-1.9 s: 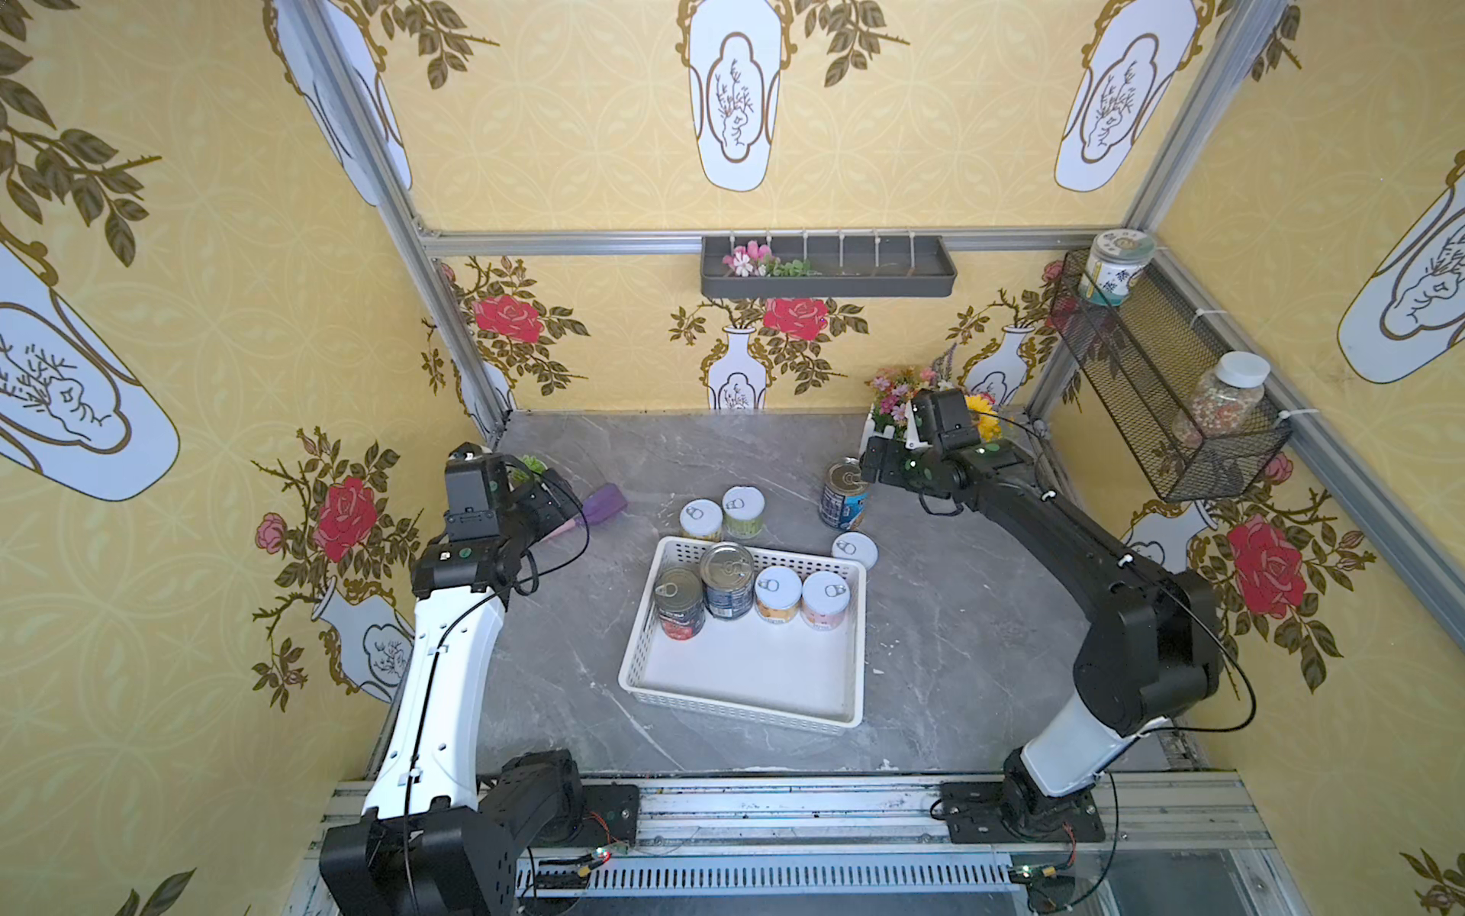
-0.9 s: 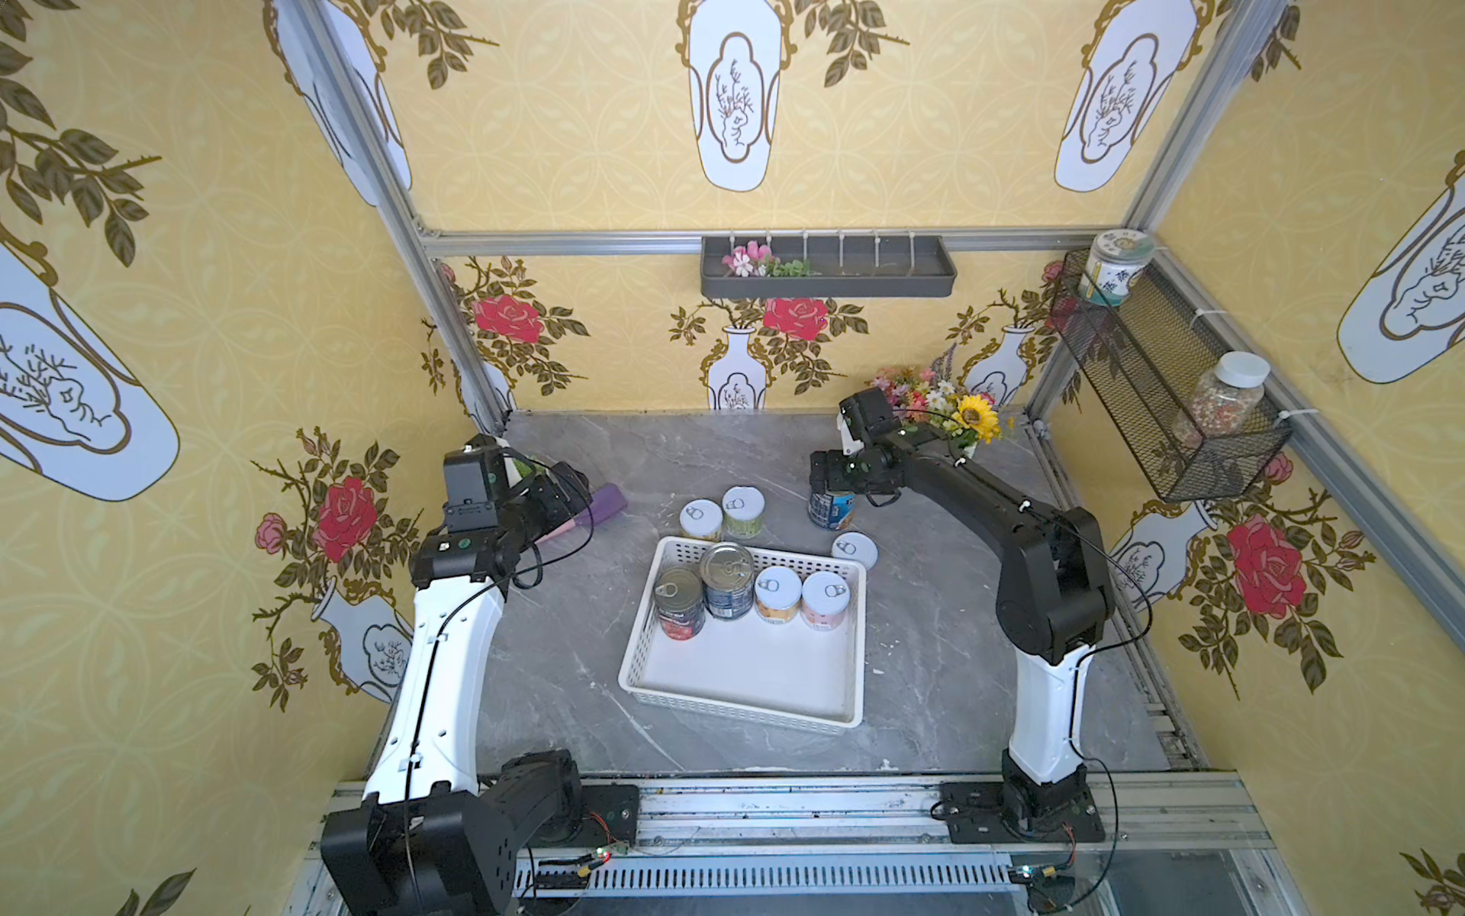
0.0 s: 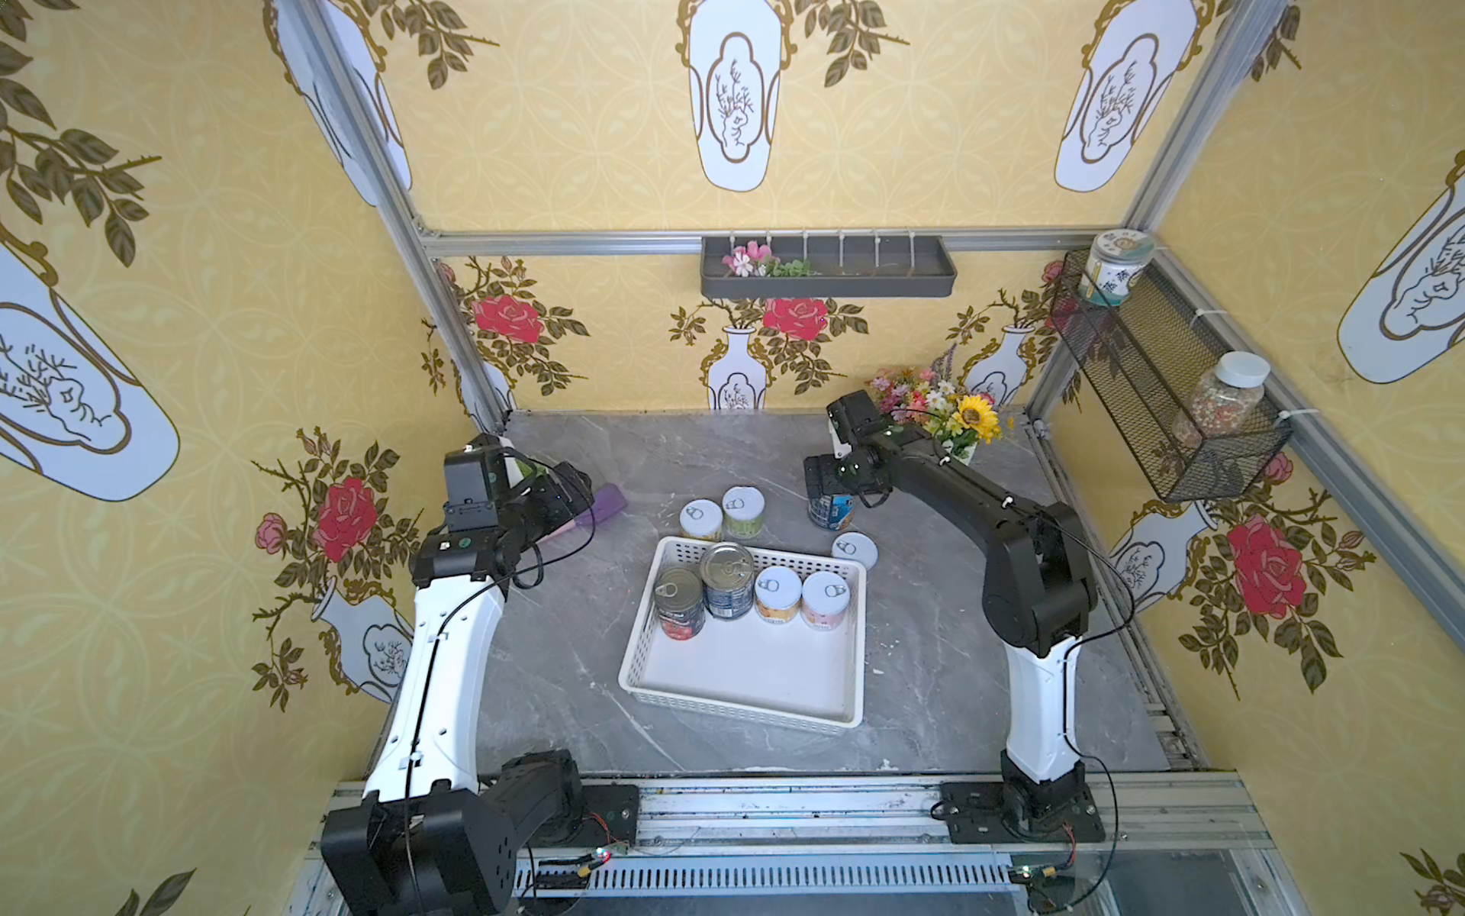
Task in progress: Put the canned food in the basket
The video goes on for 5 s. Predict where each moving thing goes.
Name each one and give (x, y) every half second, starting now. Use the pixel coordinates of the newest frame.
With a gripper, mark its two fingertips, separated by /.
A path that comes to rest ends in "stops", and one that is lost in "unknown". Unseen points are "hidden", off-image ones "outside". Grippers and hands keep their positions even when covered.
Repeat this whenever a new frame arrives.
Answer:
tall blue can: (831, 495) (832, 496) (835, 497) (843, 509) (829, 565) (796, 628) hidden hidden hidden hidden (668, 653)
robot's right gripper: (809, 484)/(859, 480) (809, 482)/(857, 477) (816, 487)/(863, 482) (827, 491)/(881, 483) (813, 550)/(867, 532) (776, 626)/(825, 593) (723, 639)/(769, 603) (663, 660)/(707, 620) (635, 659)/(679, 618) (638, 650)/(688, 603) (781, 535)/(841, 516)

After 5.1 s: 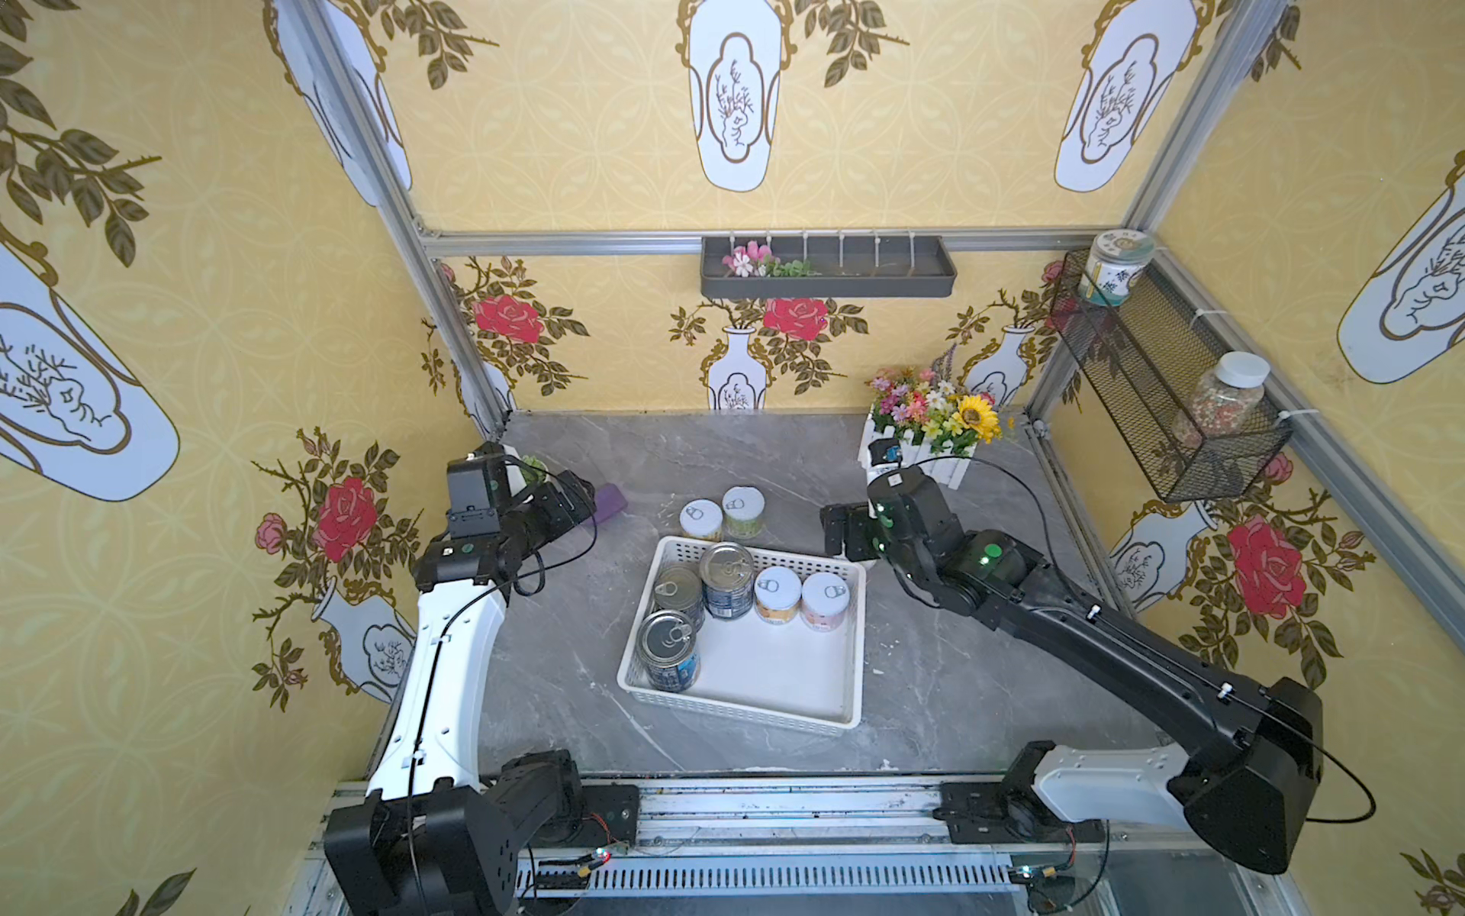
small pink can: (854, 554) (854, 554) (854, 554) (854, 554) (856, 553) (865, 547) (874, 541) (884, 536) hidden hidden hidden
robot's right gripper: (820, 514)/(881, 507) (855, 502)/(911, 508) (838, 519)/(890, 524) (825, 535)/(876, 536) (823, 548)/(875, 545) (832, 552)/(877, 549) (839, 546)/(884, 544) (861, 532)/(908, 531) (802, 555)/(848, 540) (728, 609)/(767, 579) (721, 623)/(757, 591)

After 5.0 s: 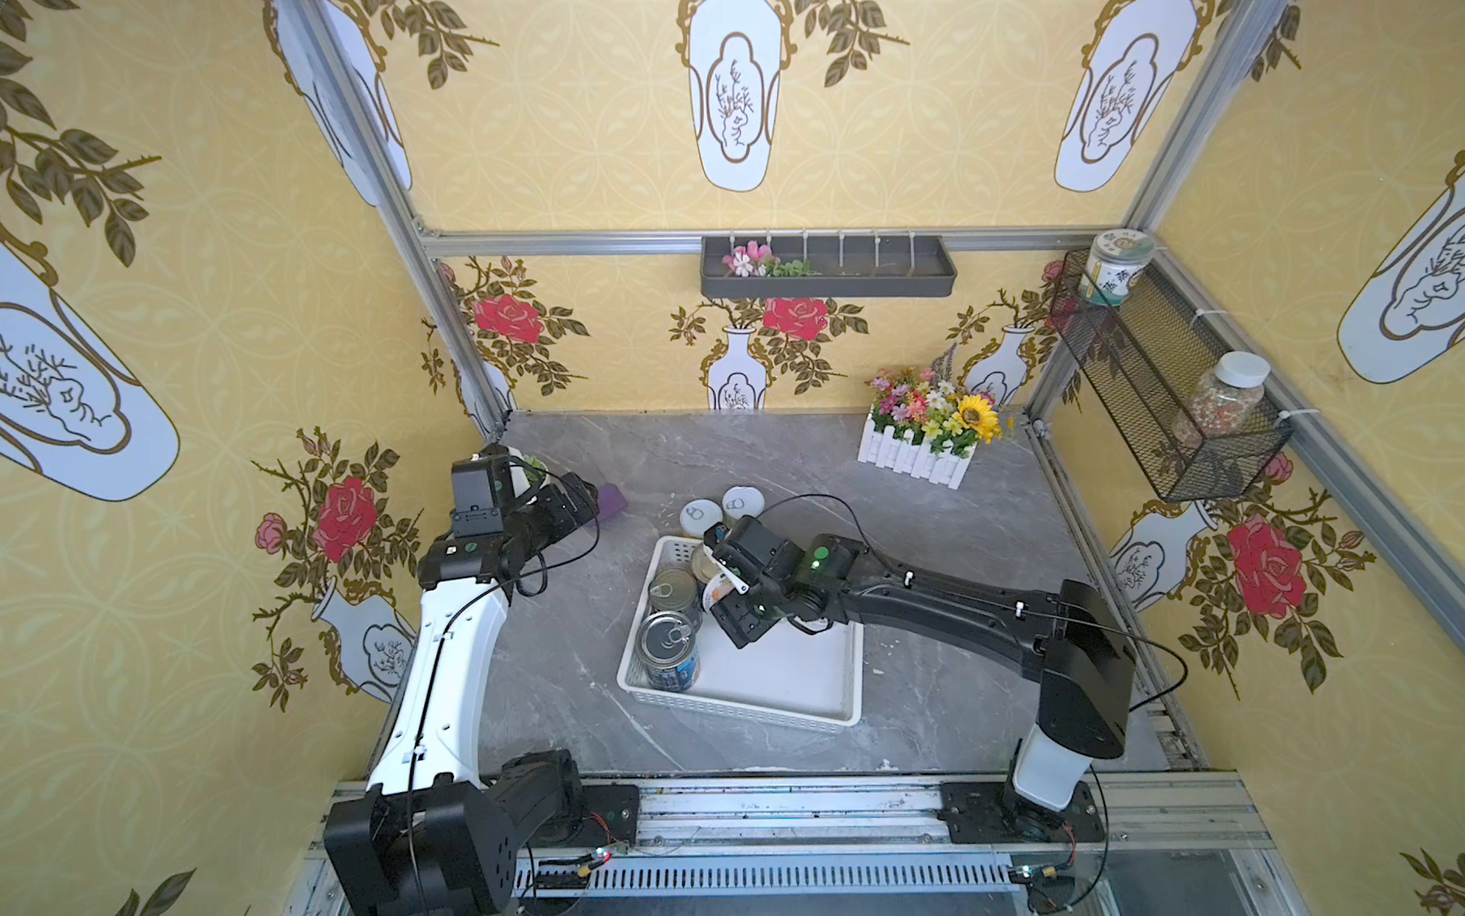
tall blue can: (668, 653) (668, 653) (668, 653) (668, 653) (668, 653) (668, 653) (668, 653) (667, 653) (660, 657) (640, 670) (634, 674)
small pink can: hidden hidden (744, 643) (743, 639) (742, 635) (742, 632) (742, 632) (741, 632) (735, 636) (720, 649) (716, 653)
white plastic basket: (746, 632) (746, 632) (746, 632) (746, 632) (746, 632) (746, 632) (746, 632) (745, 632) (739, 637) (725, 654) (720, 660)
robot's left gripper: (545, 522)/(594, 490) (545, 522)/(594, 490) (545, 522)/(594, 490) (546, 522)/(595, 490) (546, 522)/(595, 490) (579, 566)/(621, 527) (609, 625)/(635, 577) (619, 639)/(640, 593) (612, 636)/(633, 587) (603, 634)/(627, 584) (575, 590)/(605, 538)
robot's right gripper: (721, 623)/(758, 591) (719, 658)/(751, 621) (726, 656)/(758, 620) (721, 640)/(756, 607) (709, 630)/(749, 597) (765, 574)/(816, 549) (805, 543)/(859, 535) (773, 562)/(824, 551) (745, 569)/(796, 553) (723, 595)/(770, 575) (728, 529)/(779, 515)

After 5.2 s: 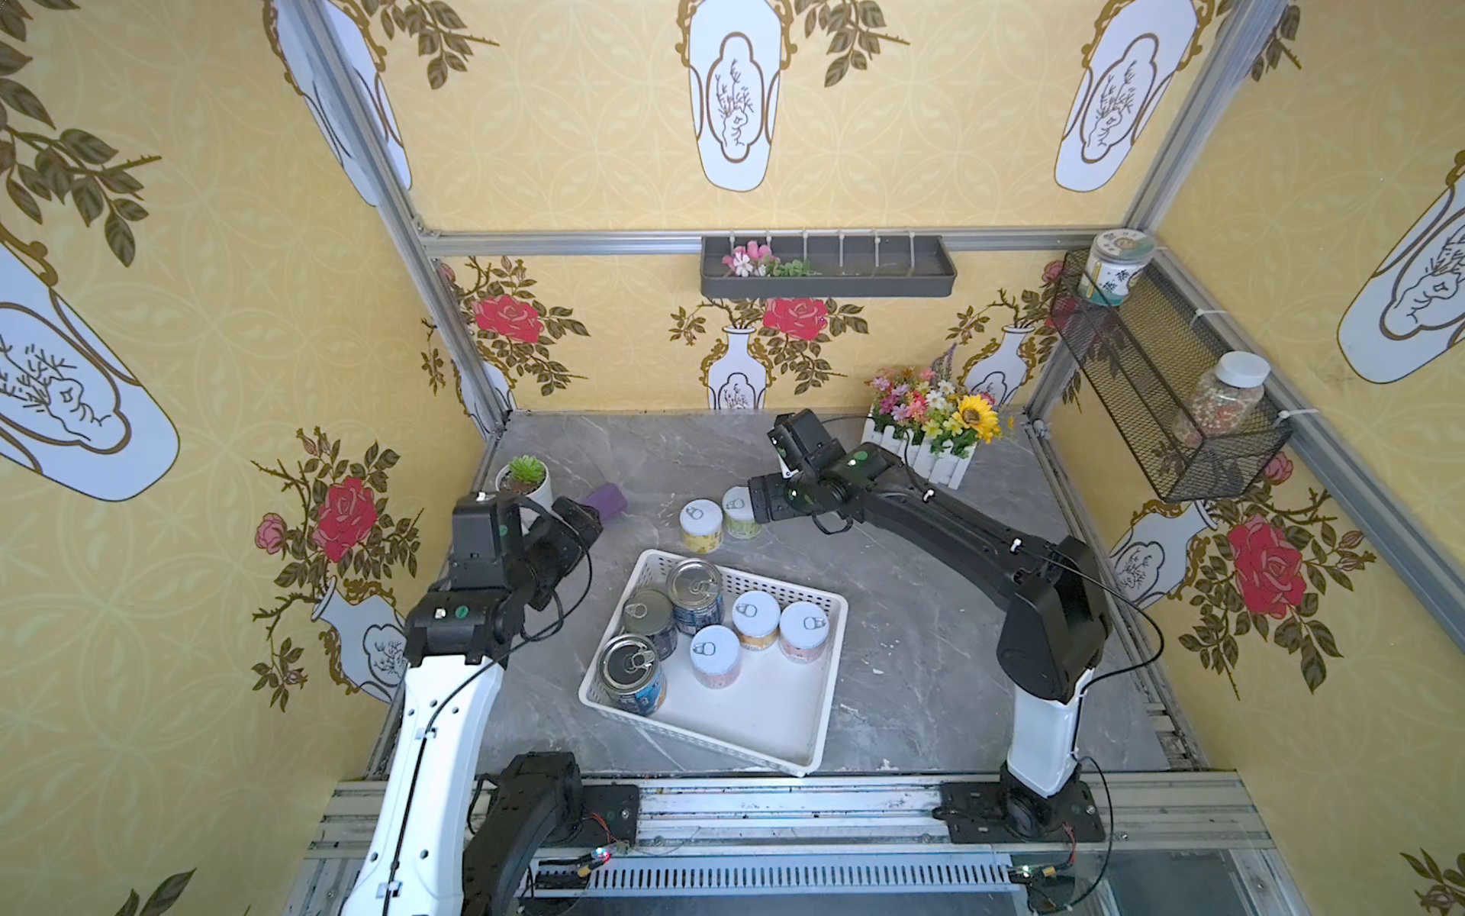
robot's right gripper: (752, 503)/(805, 493) (725, 490)/(774, 476) (720, 486)/(767, 470) (722, 499)/(767, 483) (720, 504)/(764, 488) (720, 506)/(765, 490) (725, 503)/(770, 489) (732, 505)/(776, 494) (761, 499)/(807, 491) (777, 499)/(824, 491) (759, 497)/(806, 484)

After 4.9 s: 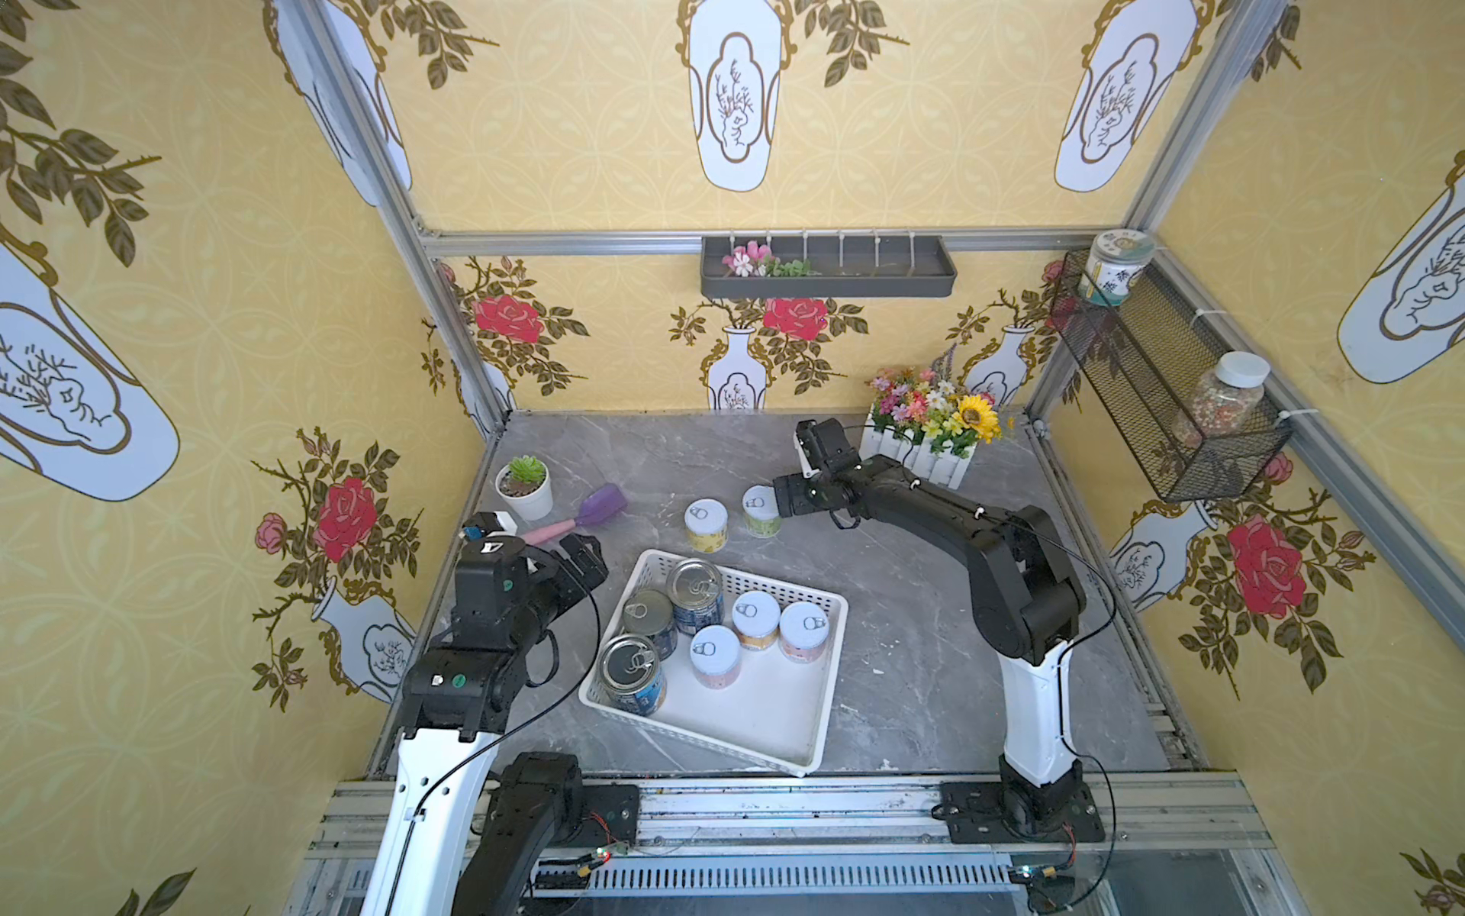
small green can: (762, 511) (762, 511) (762, 511) (764, 511) (766, 505) hidden hidden hidden hidden hidden (767, 682)
robot's right gripper: (776, 497)/(824, 488) (738, 504)/(783, 490) (738, 510)/(783, 494) (743, 509)/(783, 495) (747, 506)/(784, 493) (749, 508)/(790, 491) (753, 594)/(796, 565) (742, 679)/(783, 641) (742, 683)/(783, 648) (746, 677)/(786, 645) (741, 668)/(787, 635)

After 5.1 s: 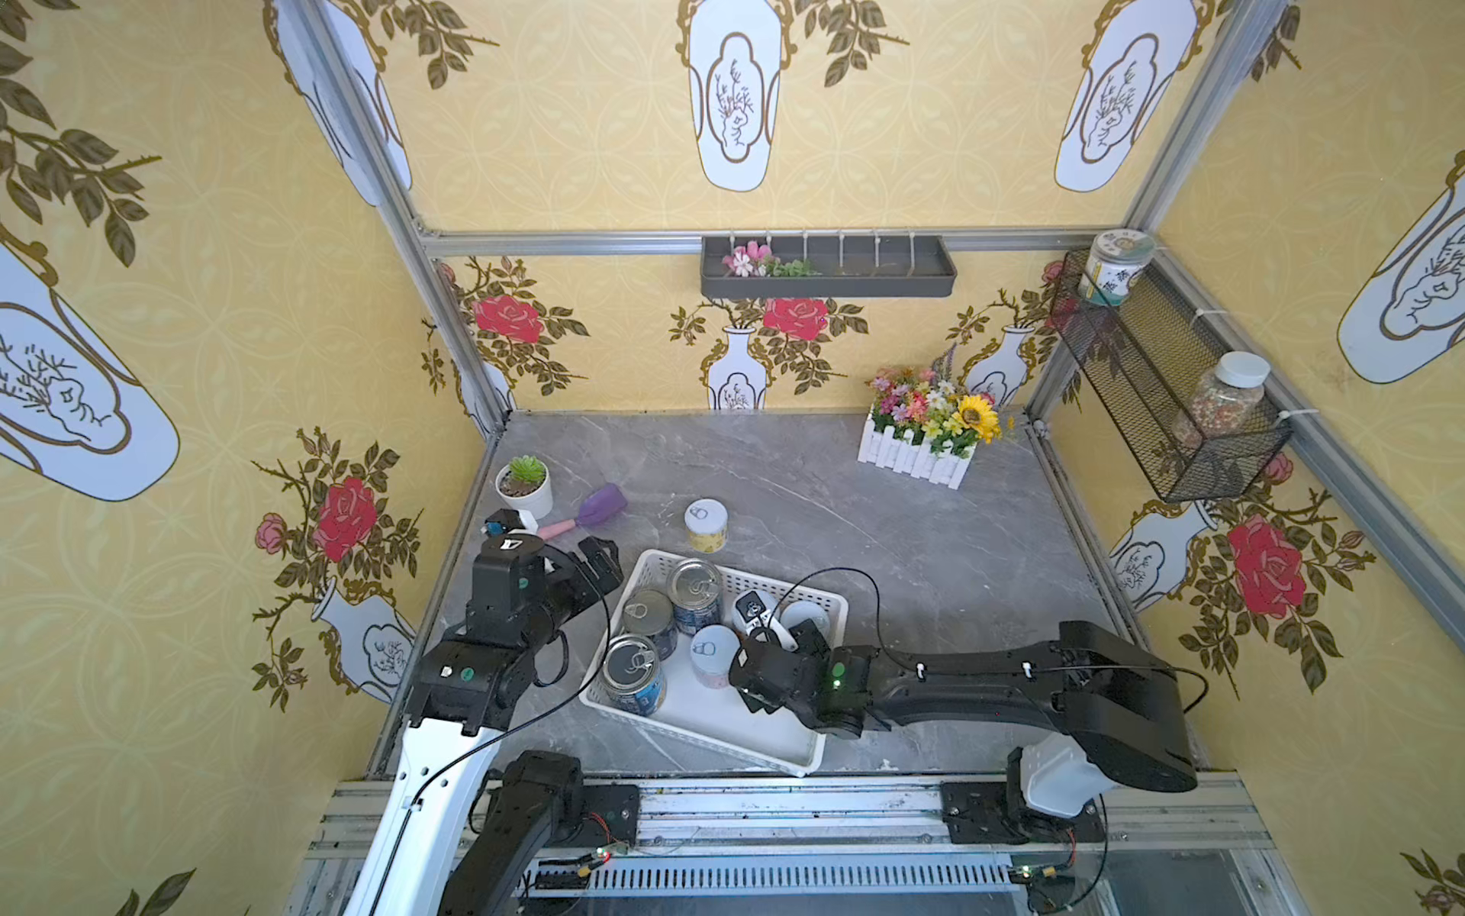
small yellow can: (705, 524) (705, 524) (705, 524) (705, 524) (705, 524) (705, 524) (705, 524) (704, 523) (707, 518) (719, 513) (742, 559)
robot's left gripper: (561, 580)/(614, 546) (587, 546)/(640, 514) (651, 490)/(703, 463) (671, 499)/(724, 483) (676, 518)/(728, 505) (681, 524)/(733, 513) (678, 527)/(728, 518) (684, 525)/(723, 518) (684, 497)/(727, 489) (691, 510)/(740, 502) (722, 594)/(776, 596)
robot's right gripper: (741, 667)/(790, 633) (764, 571)/(824, 546) (852, 542)/(910, 535) (865, 553)/(923, 547) stops

